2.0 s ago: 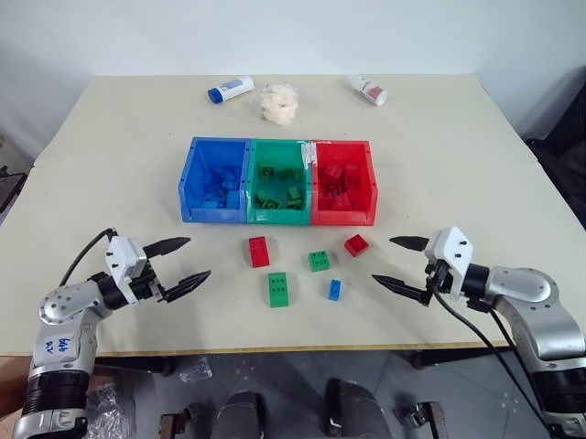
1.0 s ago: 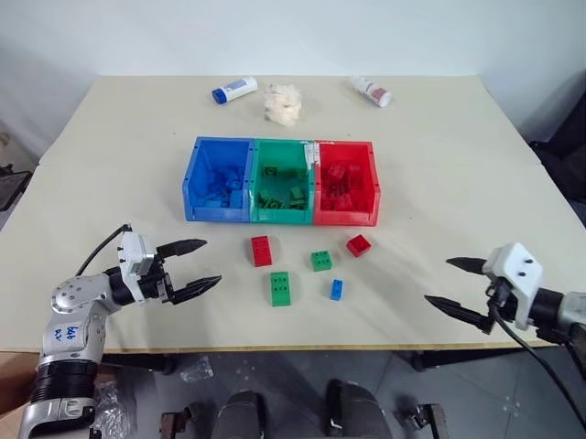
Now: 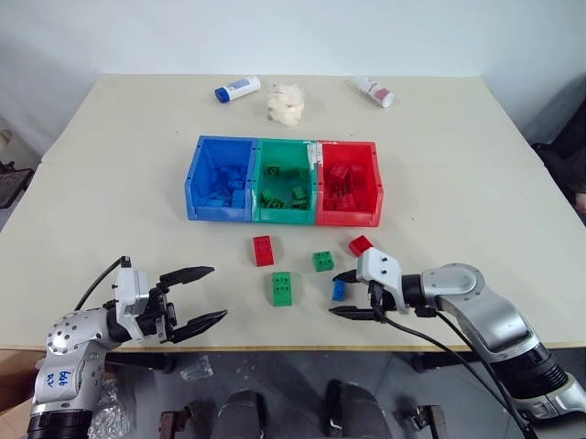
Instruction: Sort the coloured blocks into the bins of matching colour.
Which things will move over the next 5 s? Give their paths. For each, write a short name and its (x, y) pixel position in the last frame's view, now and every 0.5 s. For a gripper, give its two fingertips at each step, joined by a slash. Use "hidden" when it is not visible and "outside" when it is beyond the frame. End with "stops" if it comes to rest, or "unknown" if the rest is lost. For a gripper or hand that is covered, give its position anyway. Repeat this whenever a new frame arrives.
small blue block: (339, 290) (329, 255) (289, 196) (217, 173) (214, 187) (225, 186) (224, 186) stops
small red block: (361, 246) (359, 246) (355, 245) hidden (349, 245) (359, 246) (357, 245) (358, 243) (361, 239) (341, 177) (322, 183)
long red block: (264, 251) (261, 251) (256, 252) stops
left gripper: (215, 269)/(228, 311) (215, 267)/(229, 308) (215, 259)/(231, 299) (211, 254)/(230, 294) (211, 244)/(230, 282) (216, 241)/(232, 279) (216, 239)/(230, 276) (219, 239)/(233, 277) (223, 238)/(236, 276) (229, 239)/(243, 277) (227, 246)/(239, 286)
right gripper: (332, 279)/(328, 310) (326, 246)/(320, 266) (289, 182)/(276, 200) (215, 151)/(194, 161) (250, 169)/(234, 208) (369, 231)/(350, 264) (392, 239)/(368, 270) (360, 227)/(338, 247) (354, 229)/(342, 241) (360, 147)/(330, 169) (376, 221)/(353, 255)

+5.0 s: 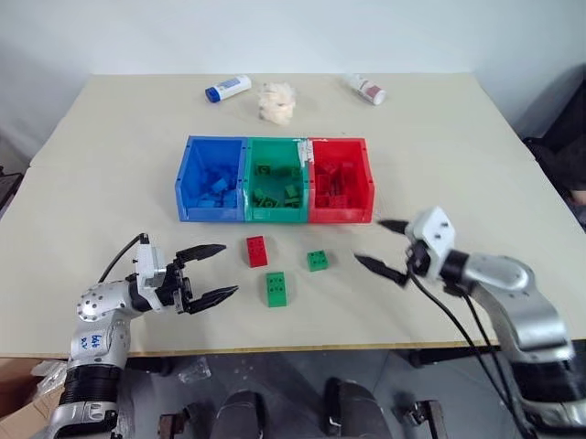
small green block: (317, 261) (315, 260) (318, 260) (317, 248) (285, 172) (265, 176) (259, 177) (262, 176) (261, 177) (256, 177) (256, 174)
long green block: (276, 289) (275, 289) (277, 289) (274, 289) (274, 289) (274, 289) (272, 289) (275, 289) (272, 290) (266, 172) (270, 183)
left gripper: (227, 246)/(239, 286) (222, 258)/(231, 301) (222, 265)/(232, 309) (218, 266)/(231, 310) (221, 262)/(234, 305) (222, 256)/(234, 298) (221, 255)/(231, 297) (211, 272)/(220, 316) (201, 281)/(212, 327) (203, 268)/(216, 314) (204, 265)/(219, 308)
right gripper: (376, 221)/(353, 255) (383, 250)/(365, 284) (314, 238)/(300, 272) (311, 237)/(302, 258) (287, 155)/(267, 179) (336, 220)/(322, 256) (376, 256)/(363, 295) (283, 262)/(277, 303) (266, 273)/(263, 308) (272, 155)/(253, 188) (288, 175)/(271, 213)

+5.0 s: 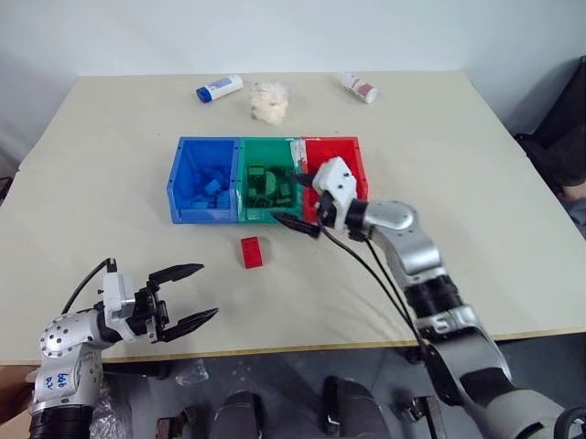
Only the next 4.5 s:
small blue block: (212, 187) (215, 187) (219, 187) (220, 186) (223, 186) (222, 186) (229, 184) (230, 184) (227, 184) (224, 185)
small green block: (256, 174) (259, 174) (262, 174) (263, 174) (266, 174) (265, 174) (272, 173) (273, 173) (270, 173) (268, 173)
long green block: (270, 183) (272, 184) (276, 184) (277, 184) (280, 184) stops
long red block: (251, 252) (253, 252) (256, 252) (257, 251) (263, 249) (270, 247) (312, 227) (345, 189) (340, 184) (338, 181)
left gripper: (204, 265)/(219, 308) (164, 280)/(189, 315) (161, 273)/(191, 304) (229, 244)/(259, 267) (250, 241)/(281, 258) (258, 246)/(278, 256) (298, 224)/(315, 240) (311, 194)/(329, 215) (266, 207)/(284, 237) (219, 224)/(235, 261)
right gripper: (288, 175)/(271, 213) (335, 218)/(326, 257) (360, 241)/(354, 280) (357, 240)/(350, 280) (356, 241)/(347, 281) (356, 240)/(346, 280) (372, 234)/(356, 271) (390, 222)/(368, 257) (390, 220)/(371, 256) (387, 218)/(374, 257)

